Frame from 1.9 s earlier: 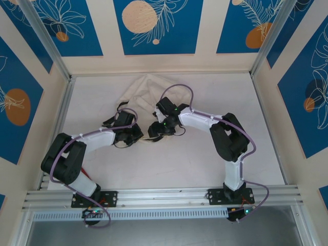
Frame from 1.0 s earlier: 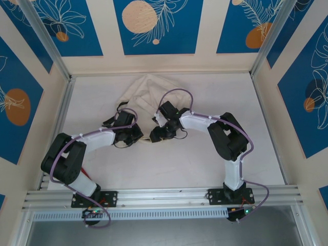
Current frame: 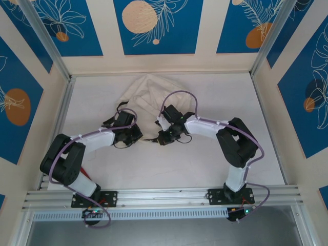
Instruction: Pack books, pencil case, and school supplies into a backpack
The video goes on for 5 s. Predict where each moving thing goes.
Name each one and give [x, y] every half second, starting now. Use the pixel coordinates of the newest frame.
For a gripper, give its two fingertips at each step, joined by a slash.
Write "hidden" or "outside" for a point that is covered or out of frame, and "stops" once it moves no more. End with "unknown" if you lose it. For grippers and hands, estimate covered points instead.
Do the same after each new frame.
beige backpack: [153, 110] [153, 110] [153, 110] [153, 110] [155, 110] [158, 111] stops
robot's left gripper: [141, 135]/[141, 135] [140, 136]/[141, 135] [140, 136]/[140, 136] [142, 136]/[143, 135] [143, 121]/[150, 118] [168, 117]/[173, 116] [179, 117]/[184, 117] [181, 117]/[181, 117] [182, 116]/[182, 116] [173, 108]/[179, 107] [143, 131]/[152, 127]
robot's right gripper: [162, 140]/[163, 140] [166, 133]/[166, 133] [154, 138]/[154, 138] [152, 136]/[152, 136] [179, 126]/[179, 126] [185, 133]/[185, 133] [190, 134]/[190, 134] [177, 138]/[177, 138] [167, 140]/[167, 140] [176, 134]/[176, 134] [171, 132]/[172, 132]

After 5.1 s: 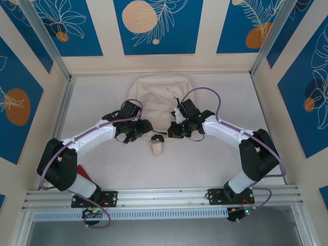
beige backpack: [160, 109] [160, 109] [160, 109] [160, 109] [159, 109] [158, 110] [155, 110] [153, 110] stops
robot's left gripper: [142, 134]/[151, 129] [148, 129]/[156, 123] [151, 127]/[154, 125] [151, 127]/[154, 125] [150, 126]/[150, 126] [140, 129]/[140, 128] [133, 129]/[133, 129] [121, 131]/[130, 125] [132, 134]/[139, 127] [136, 134]/[136, 134] [136, 134]/[136, 134]
robot's right gripper: [171, 133]/[172, 133] [172, 134]/[172, 134] [176, 134]/[178, 134] [171, 134]/[176, 134] [179, 132]/[180, 132] [184, 125]/[184, 125] [173, 126]/[173, 126] [150, 133]/[150, 133] [144, 135]/[144, 135] [156, 138]/[157, 138] [169, 132]/[169, 132]

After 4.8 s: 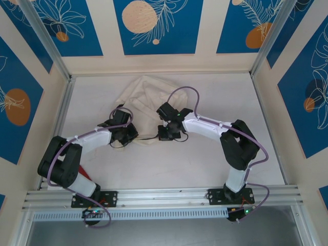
beige backpack: [151, 110] [151, 110] [160, 114] [163, 115] stops
robot's left gripper: [136, 135]/[136, 134] [136, 133]/[136, 133] [131, 125]/[143, 120] [161, 112]/[172, 112] [179, 105]/[187, 106] [180, 106]/[184, 107] [179, 107]/[179, 107] [175, 105]/[175, 105] [150, 106]/[150, 106] [113, 110]/[129, 108] [77, 157]/[94, 147]
robot's right gripper: [166, 135]/[166, 135] [176, 123]/[176, 123] [200, 122]/[201, 122] [204, 108]/[214, 116] [200, 110]/[207, 118] [198, 111]/[205, 117] [191, 111]/[198, 117] [184, 108]/[188, 110] [187, 111]/[188, 111] [183, 109]/[193, 115] [179, 108]/[192, 114]

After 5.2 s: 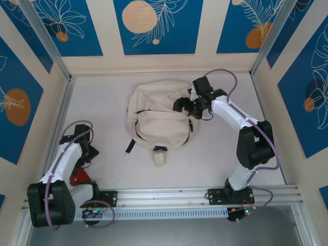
small red notebook: [78, 177] [92, 164] [105, 151] [116, 141] [116, 141] [119, 139] [122, 137] [140, 125] [180, 114] [183, 113] [177, 114]
robot's left gripper: [74, 169]/[89, 156] [78, 173]/[90, 158] [104, 148]/[118, 137] [102, 139]/[115, 129] [107, 144]/[111, 141] [109, 144]/[111, 142] [109, 143]/[111, 142] [104, 123]/[115, 117] [147, 101]/[157, 100] [160, 104]/[166, 101] [164, 98]/[164, 98]
robot's right gripper: [178, 108]/[192, 113] [179, 109]/[193, 114] [178, 110]/[191, 115] [149, 117]/[160, 118] [121, 128]/[128, 129] [121, 133]/[127, 135] [122, 136]/[122, 136] [148, 116]/[148, 116] [190, 114]/[190, 114] [192, 113]/[192, 113] [184, 114]/[184, 114]

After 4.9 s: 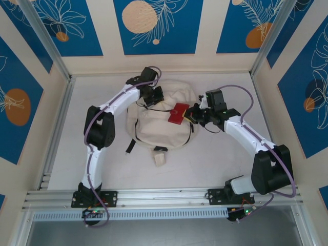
beige backpack: [162, 115] [162, 115] [162, 115] [162, 115] [162, 114] [158, 111] [157, 110] [158, 111] [160, 111] stops
small red notebook: [178, 114] [170, 116] [168, 120] [165, 113] [162, 105] [154, 100] [152, 101] stops
robot's left gripper: [164, 100]/[164, 100] [163, 94]/[163, 94] [164, 94]/[164, 94] [164, 95]/[164, 95] [162, 97]/[166, 95] [137, 103]/[146, 97] [127, 118]/[137, 113] [138, 130]/[141, 128] [144, 135]/[146, 134] [146, 136]/[147, 135] [144, 128]/[147, 127]
robot's right gripper: [187, 114]/[187, 114] [178, 116]/[178, 116] [176, 119]/[176, 119] [179, 110]/[179, 110] [170, 103]/[170, 103] [160, 99]/[160, 101] [159, 106]/[161, 110] [161, 116]/[162, 117] [161, 112]/[161, 112] [154, 104]/[154, 105] [160, 106]/[161, 106]

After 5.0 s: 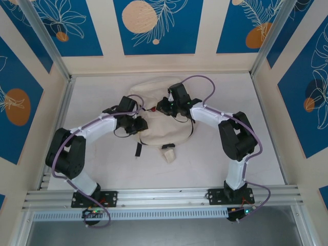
robot's left gripper: [144, 129]/[147, 127] [148, 128]/[148, 128] [145, 126]/[148, 125] [113, 126]/[120, 120] [111, 128]/[119, 121] [113, 128]/[120, 121] [127, 120]/[133, 113] [141, 111]/[145, 107] [143, 110]/[143, 110] [141, 111]/[141, 111] [122, 108]/[133, 101]
robot's right gripper: [160, 105]/[161, 106] [157, 106]/[157, 106] [156, 105]/[158, 106] [140, 102]/[146, 100] [143, 107]/[148, 104] [146, 102]/[146, 102] [150, 100]/[150, 100] [151, 101]/[151, 101] [161, 101]/[161, 101] [189, 98]/[189, 98] [190, 92]/[206, 95]

